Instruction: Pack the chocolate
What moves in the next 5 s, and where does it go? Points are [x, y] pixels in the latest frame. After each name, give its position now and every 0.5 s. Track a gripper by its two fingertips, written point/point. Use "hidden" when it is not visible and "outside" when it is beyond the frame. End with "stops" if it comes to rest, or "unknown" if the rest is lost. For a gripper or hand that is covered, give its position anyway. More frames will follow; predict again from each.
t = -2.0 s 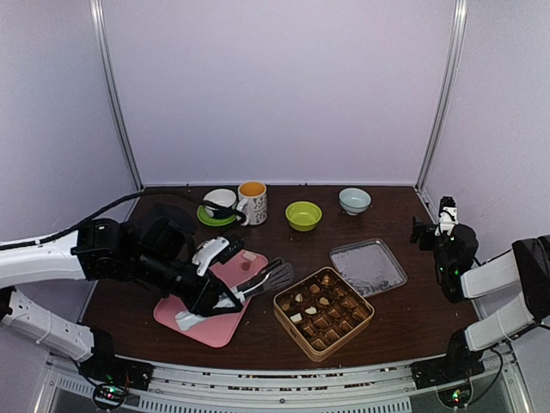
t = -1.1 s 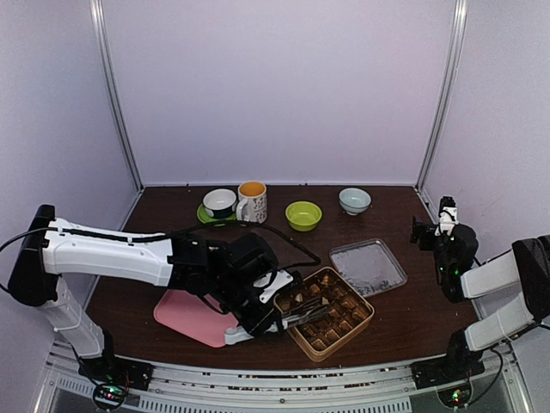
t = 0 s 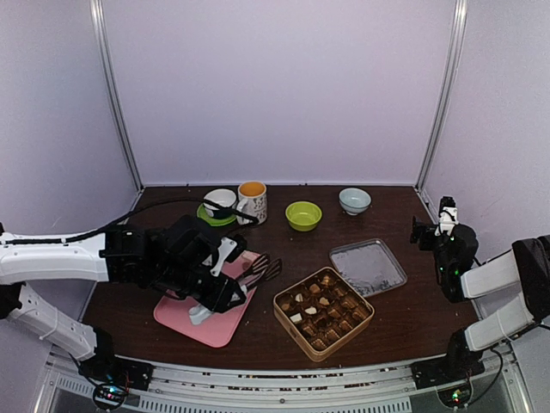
slotted tongs with white handle: [236, 286] [215, 275] [194, 263] [183, 263] [179, 270] [180, 275] [183, 273] [182, 271] [180, 276] [181, 280] [182, 276]
robot's left gripper: [230, 292]/[243, 299] [188, 275]/[200, 278] [183, 267]/[196, 268] [180, 267]/[193, 269] [177, 277]/[190, 279] [172, 285]/[186, 288] [178, 279]/[192, 282] [176, 277]/[189, 280] [171, 284]/[185, 286] [175, 288]/[188, 290] [177, 283]/[188, 285]

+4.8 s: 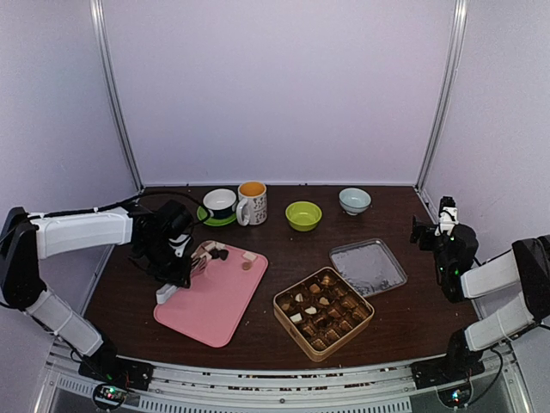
slotted tongs with white handle: [182, 277] [181, 274] [179, 267] [194, 267] [224, 278] [272, 290] [291, 306] [293, 306] [290, 300] [277, 286] [230, 254]
dark chocolate piece: [198, 263] [198, 262] [200, 251] [225, 245] [260, 261] [310, 281] [330, 298] [333, 301] stops
robot's left gripper: [177, 283]/[188, 286] [178, 279]/[187, 281] [177, 275]/[185, 276] [196, 274]/[203, 275] [220, 284]/[226, 287] [267, 298]/[272, 303] [290, 312]/[295, 318] [291, 312]/[296, 318] [289, 310]/[297, 318] [279, 289]/[287, 298] [226, 257]/[237, 263]

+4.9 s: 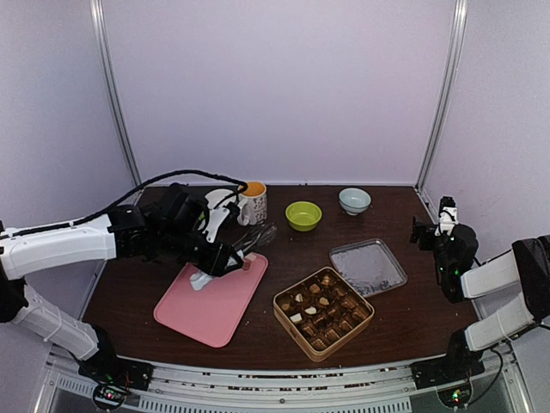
slotted tongs with white handle: [234, 255] [201, 250] [179, 254] [176, 256] [172, 261] [167, 271] [168, 282] [172, 286] [173, 284] [178, 281] [181, 278]
robot's left gripper: [232, 260]/[242, 265] [198, 254]/[210, 258] [178, 258]/[188, 259] [176, 259]/[185, 260] [171, 265]/[181, 266] [162, 274]/[174, 275] [165, 286]/[178, 287] [166, 291]/[180, 294] [166, 290]/[180, 292] [172, 285]/[186, 287] [175, 282]/[188, 284]

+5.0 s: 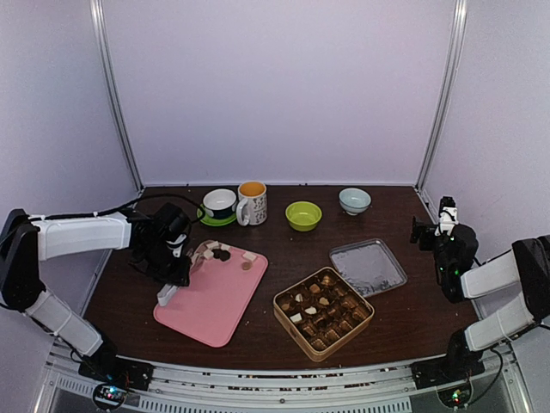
slotted tongs with white handle: [181, 278] [180, 274] [174, 271] [180, 268] [198, 266] [230, 275] [268, 286] [305, 297] [307, 298] [305, 297] [290, 291]
oval white chocolate: [195, 258] [194, 257] [192, 254] [204, 248] [227, 243] [263, 256] [304, 273] [344, 291] [347, 295] [346, 298] [347, 304]
robot's left gripper: [175, 282]/[188, 283] [175, 277]/[185, 278] [173, 278]/[183, 279] [178, 275]/[187, 275] [194, 272]/[202, 272] [229, 280]/[236, 282] [275, 278]/[281, 283] [306, 301]/[310, 308] [303, 303]/[307, 311] [301, 301]/[307, 311] [291, 296]/[297, 307]

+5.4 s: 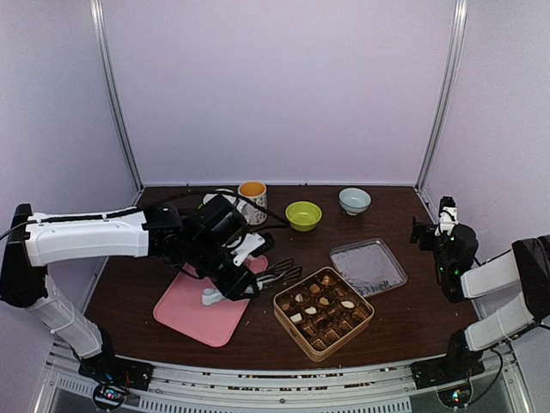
slotted tongs with white handle: [253, 282] [218, 275] [220, 275] [219, 272] [211, 264] [229, 264] [275, 268] [305, 286] [315, 297] [314, 304] [319, 308]
round light brown chocolate: hidden [246, 266] [243, 264] [239, 259] [231, 249] [258, 248] [312, 254] [345, 277] [355, 290] [355, 300] [360, 307]
robot's left gripper: [248, 285]/[257, 295] [209, 281]/[225, 286] [214, 281]/[229, 285] [214, 280]/[225, 284] [208, 269]/[218, 272] [229, 270]/[238, 275] [276, 274]/[283, 281] [304, 292]/[309, 299] [314, 302]/[319, 309] [311, 310]/[316, 317] [317, 314]/[322, 321]

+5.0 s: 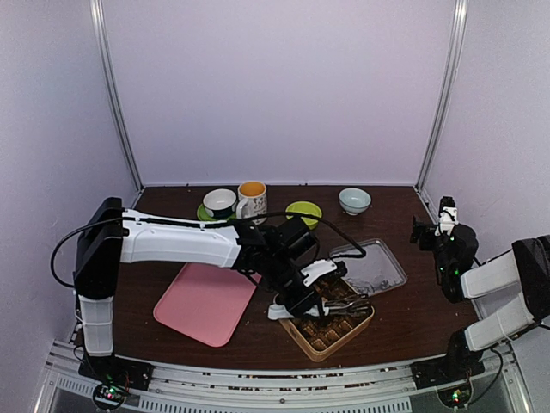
slotted tongs with white handle: [320, 308] [315, 298] [306, 283] [258, 260] [221, 258] [215, 266] [221, 277] [228, 277] stops
robot's left gripper: [318, 314]/[322, 321] [316, 310]/[322, 320] [302, 284]/[310, 297] [252, 264]/[264, 273] [212, 262]/[225, 267] [209, 270]/[222, 273] [216, 278]/[229, 282] [221, 280]/[236, 285] [222, 281]/[238, 286] [224, 277]/[235, 281] [221, 271]/[232, 274]

